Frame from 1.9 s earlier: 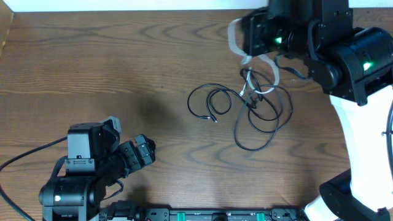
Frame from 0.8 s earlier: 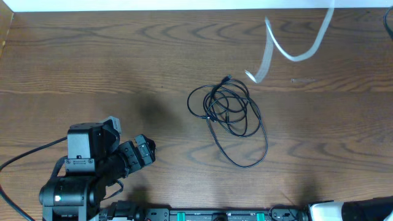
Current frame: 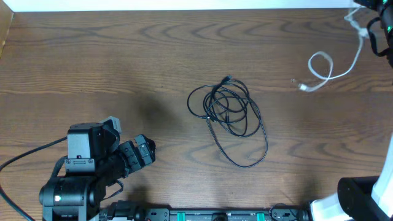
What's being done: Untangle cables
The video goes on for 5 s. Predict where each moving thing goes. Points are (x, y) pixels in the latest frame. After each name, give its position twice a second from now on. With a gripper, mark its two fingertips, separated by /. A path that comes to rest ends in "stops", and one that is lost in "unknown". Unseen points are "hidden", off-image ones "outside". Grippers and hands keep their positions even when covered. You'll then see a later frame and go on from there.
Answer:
white cable: (338, 58) (342, 64) (343, 69) (314, 76) (309, 77) (309, 77) (309, 77) (309, 77) hidden hidden (309, 77)
long black cable: (235, 118) (235, 118) (235, 118) (235, 118) (235, 118) (235, 118) (234, 119) (221, 113) (221, 112) (225, 112) (225, 112)
robot's right gripper: outside outside (373, 13)/(373, 13) (321, 40)/(355, 52) (264, 57)/(292, 62) (226, 96)/(251, 88) (232, 109)/(247, 101) (236, 89)/(236, 89) (235, 56)/(235, 56) (221, 84)/(250, 78) (234, 104)/(261, 103)

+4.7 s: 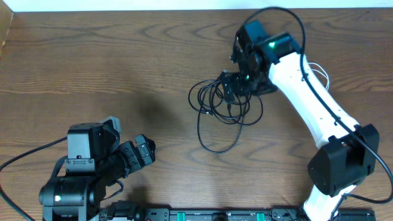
long black cable: (225, 112) (225, 112) (226, 110) (235, 100) (244, 89) (247, 90) (236, 104) (222, 111) (230, 114) (240, 113) (246, 112)
robot's right gripper: (227, 98)/(255, 92) (232, 110)/(249, 110) (241, 122)/(241, 122) (236, 78)/(236, 78) (255, 16)/(255, 16) (339, 32)/(339, 32) (261, 59)/(261, 59) (198, 91)/(198, 91) (187, 99)/(218, 89) (250, 82)/(286, 74) (288, 78)/(325, 76)

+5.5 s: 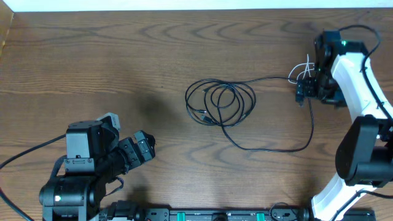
long black cable: (246, 112) (244, 112) (241, 111) (240, 109) (244, 114) (244, 114) (244, 114) (233, 110) (219, 105) (212, 97) (206, 100)
robot's left gripper: (125, 155)/(152, 140) (125, 155)/(152, 140) (125, 155)/(152, 140) (125, 155)/(152, 140) (125, 155)/(152, 140) (141, 157)/(166, 144) (143, 163)/(168, 151) (142, 163)/(168, 151) (149, 160)/(175, 156) (168, 150)/(190, 160) (175, 105)/(196, 115)
robot's right gripper: (301, 102)/(332, 106) (305, 112)/(306, 113) (286, 92)/(286, 92) (240, 58)/(240, 58) (275, 79)/(299, 80) (305, 94)/(340, 102) (292, 104)/(322, 110) (304, 109)/(304, 109) (252, 81)/(252, 81) (209, 74)/(209, 74) (193, 83)/(193, 83)

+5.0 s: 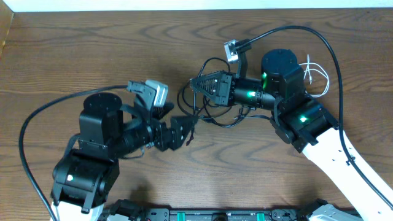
long black cable: (206, 99) (205, 102) (195, 92) (168, 84) (131, 87) (116, 97) (113, 109) (118, 110) (122, 105) (123, 104) (127, 101)
short black cable: (223, 104) (223, 104) (222, 104) (215, 105) (206, 106) (203, 107) (203, 107) (203, 107) (203, 107) (203, 107) (217, 109)
robot's left gripper: (174, 108)/(196, 118) (185, 98)/(195, 101) (187, 94)/(188, 95) (100, 26)/(102, 26) outside outside outside outside (37, 11)/(38, 10) (44, 16)/(46, 15) (40, 18)/(41, 17)
robot's right gripper: (193, 82)/(193, 82) (190, 83)/(190, 83) (192, 89)/(201, 89) (225, 102)/(241, 103) (227, 110)/(249, 109) (226, 109)/(250, 108) (210, 115)/(232, 112) (218, 114)/(230, 113) (216, 117)/(229, 117) (215, 117)/(223, 118) (226, 123)/(226, 123)

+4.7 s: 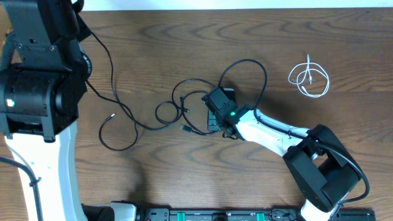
long black cable: (123, 104) (130, 98) (136, 103) (135, 102) (141, 85) (141, 83) (141, 82) (141, 81) (141, 81) (141, 81) (134, 71)
short black cable: (203, 107) (228, 111) (252, 107) stops
robot's left gripper: (40, 17)/(42, 16) (27, 24)/(29, 23) outside (16, 48)/(19, 43) (53, 67)/(78, 47) (115, 86)/(140, 72) (165, 106)/(188, 101) (187, 116)/(206, 112) (197, 119)/(213, 112) (203, 120)/(207, 118) (182, 102)/(183, 102)
robot's right gripper: (216, 119)/(220, 120) (259, 121)/(259, 121) (269, 106)/(285, 111) (251, 104)/(281, 114) (243, 109)/(273, 116) (236, 107)/(266, 113) (251, 100)/(279, 112) (250, 103)/(277, 114) stops

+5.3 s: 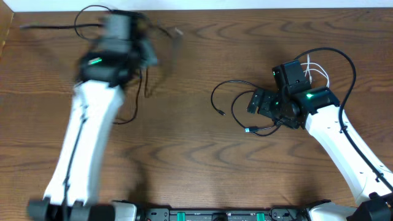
long black cable: (126, 61) (112, 68) (111, 72) (111, 72) (111, 70) (108, 66) (90, 49) (82, 49) (78, 54) stops
robot's left gripper: (131, 51)/(132, 50) (46, 85)/(69, 59) (71, 117)/(90, 92) (94, 139)/(110, 115) (101, 133)/(110, 116) (103, 116)/(104, 115) (49, 42)/(50, 41) (30, 59)/(54, 37) (71, 81)/(90, 60) (134, 80)/(156, 65) (157, 93)/(183, 83)
robot's right gripper: (250, 105)/(278, 117) (250, 106)/(278, 117) (250, 105)/(278, 116) (250, 105)/(277, 116) (250, 105)/(278, 117) (250, 105)/(278, 117) (250, 106)/(278, 117) (251, 108)/(278, 119) (251, 108)/(279, 119) (249, 104)/(277, 114) (268, 101)/(297, 113)

